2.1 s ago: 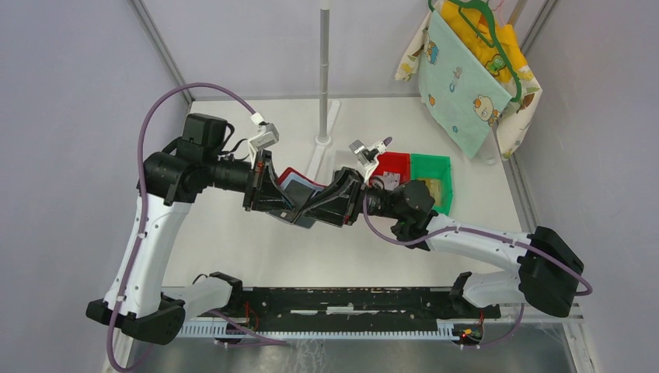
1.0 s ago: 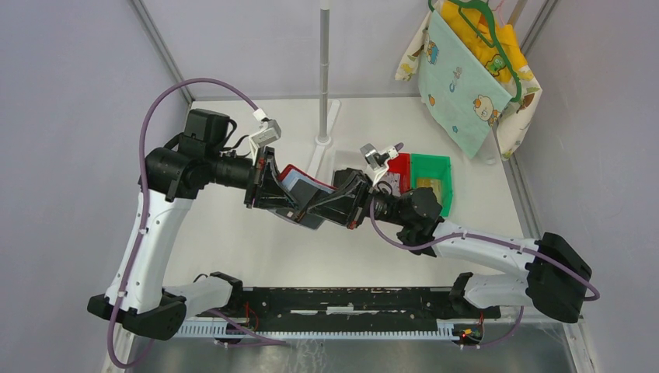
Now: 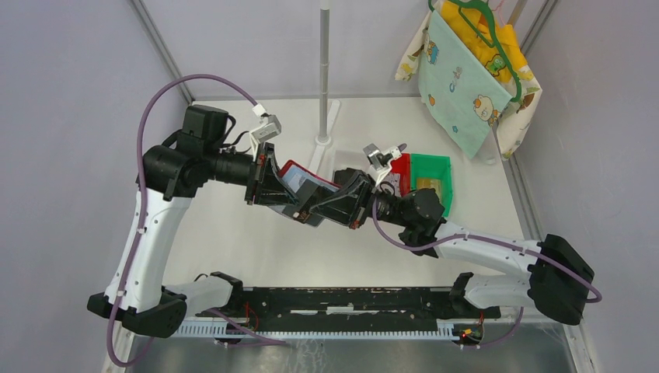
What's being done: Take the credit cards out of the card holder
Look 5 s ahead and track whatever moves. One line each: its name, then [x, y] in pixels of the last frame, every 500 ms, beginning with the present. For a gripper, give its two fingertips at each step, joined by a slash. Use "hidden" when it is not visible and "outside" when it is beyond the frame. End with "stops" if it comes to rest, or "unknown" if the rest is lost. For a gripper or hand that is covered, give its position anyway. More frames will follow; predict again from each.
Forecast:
red card holder: [304, 193] [298, 188] [287, 185] [290, 189] [291, 196] [292, 203] [292, 210] [296, 206] [299, 201] [302, 198] [297, 211]
black card with gold chip: [306, 201] [326, 190] [346, 166] [344, 173] hidden hidden hidden hidden hidden hidden [350, 184]
plain dark card: hidden hidden [295, 193] [298, 199] [299, 206] [299, 214] [300, 222] [301, 221] [303, 218] [304, 217] [293, 227]
robot's left gripper: [300, 199]/[300, 201] [292, 183]/[293, 185] [282, 188]/[283, 190] [283, 194]/[283, 196] [284, 196]/[285, 198] [285, 202]/[286, 204] [287, 213]/[287, 215] [284, 217]/[284, 223] [291, 199]/[292, 211] [295, 202]/[295, 202] [287, 215]/[287, 215]
robot's right gripper: [309, 206]/[309, 206] [345, 197]/[345, 197] [349, 169]/[349, 169] [349, 178]/[349, 178] [349, 175]/[355, 173] [333, 154]/[347, 129] [299, 215]/[295, 184] [284, 203]/[284, 203] [316, 183]/[316, 183] [309, 194]/[308, 176] [301, 198]/[301, 172]

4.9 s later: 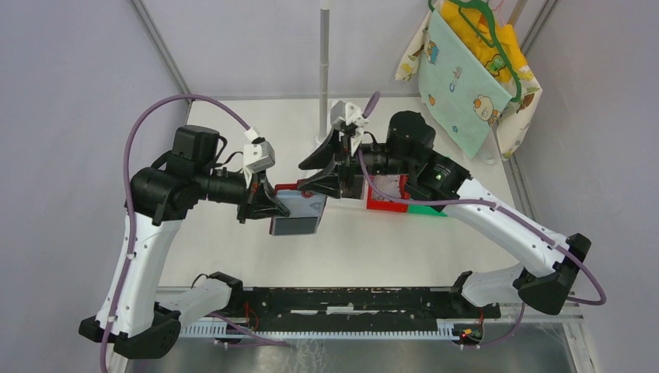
red card holder: [299, 209] [292, 214] [293, 214] [292, 214] [291, 213] [301, 202] [313, 190] [310, 190] [306, 190] [313, 184] [317, 184]
plain dark card: [295, 226] [287, 231] [287, 230] [287, 231] [287, 228] [292, 216] [298, 203] [295, 203] [293, 203] [298, 195] [301, 193]
robot's left gripper: [290, 211]/[290, 211] [285, 217]/[285, 217] [284, 217]/[284, 217] [284, 217]/[284, 217] [284, 216]/[284, 218] [289, 208]/[290, 221] [293, 209]/[293, 210] [289, 208]/[290, 209] [291, 201]/[294, 215] [298, 198]/[299, 207] [301, 199]/[302, 202]
robot's right gripper: [298, 185]/[299, 166] [307, 214]/[303, 184] [312, 225]/[308, 198] [301, 212]/[299, 199] [289, 209]/[289, 209] [307, 186]/[307, 186] [319, 196]/[317, 175] [304, 191]/[304, 180] [307, 184]/[307, 183] [328, 178]/[328, 177] [331, 179]/[330, 177]

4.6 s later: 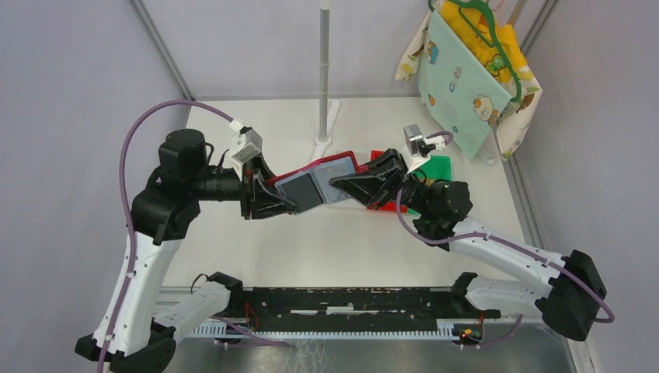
red card holder: [315, 182] [317, 185] [320, 187] [316, 195] [310, 205] [304, 215] [304, 218] [307, 210] [301, 198] stops
plain dark card: [300, 193] [301, 193] [302, 194] [299, 200] [294, 207] [288, 215] [289, 216] [293, 210] [291, 198] stops
robot's left gripper: [299, 198]/[300, 207] [302, 200]/[302, 202] [303, 198]/[303, 202] [303, 195]/[303, 195] [287, 220]/[287, 220] [284, 221]/[284, 221] [289, 213]/[289, 228] [296, 215]/[296, 216] [296, 203]/[296, 204] stops
robot's right gripper: [330, 178]/[330, 176] [332, 179]/[332, 178] [331, 183]/[331, 181] [336, 183]/[344, 160] [317, 195]/[324, 160] [306, 217]/[306, 207] [308, 214]/[308, 214] [313, 219]/[313, 193] [324, 203]/[327, 179] [312, 214]/[312, 202] [307, 209]/[306, 200]

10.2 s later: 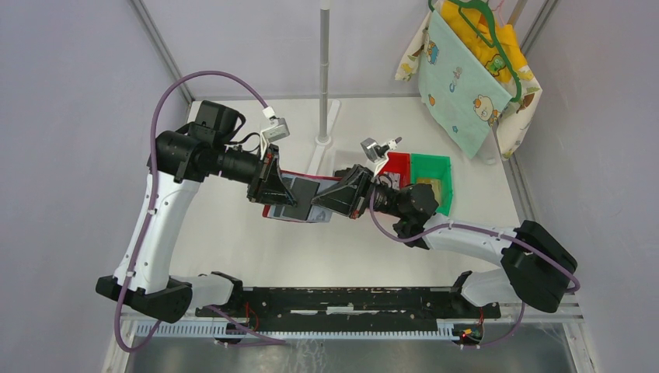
robot's right gripper: [311, 198]/[311, 198] [314, 199]/[313, 197] [313, 194]/[313, 194] [316, 196]/[316, 196] [319, 196]/[319, 196] [325, 198]/[325, 198] [329, 199]/[329, 199] [327, 206]/[323, 199] [316, 197]/[313, 191] stops

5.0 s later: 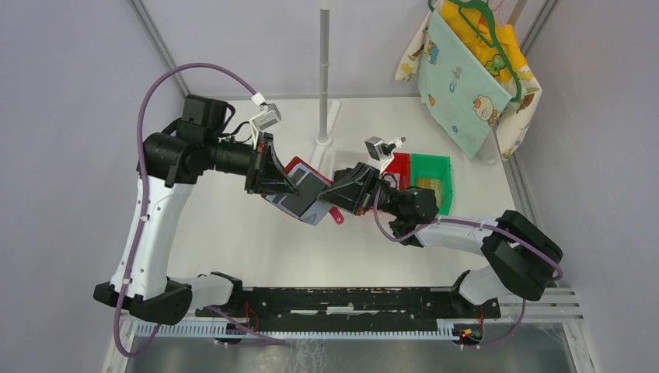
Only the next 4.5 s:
red card holder: [300, 191] [305, 191] [304, 188] [303, 185] [292, 183] [280, 181] [282, 191] [284, 205] [278, 207] [275, 201]
plain dark card: [305, 194] [313, 198] [316, 198] [318, 198] [331, 185] [345, 171] [346, 175] [347, 181] stops
robot's left gripper: [299, 190]/[299, 191] [302, 188]/[302, 189] [301, 185]/[301, 186] [299, 180]/[299, 181] [280, 174]/[280, 175] [276, 177]/[276, 178] [278, 189]/[279, 190] [281, 200]/[281, 201] [278, 207]/[279, 208] [275, 191]/[276, 192]
robot's right gripper: [316, 195]/[316, 195] [325, 200]/[325, 200] [327, 203]/[324, 199] [326, 197]/[326, 197] [346, 195]/[346, 195] [350, 168]/[350, 168] [352, 173]/[352, 173] [346, 174]/[354, 171] [350, 149]/[374, 136] [369, 165]/[395, 153]

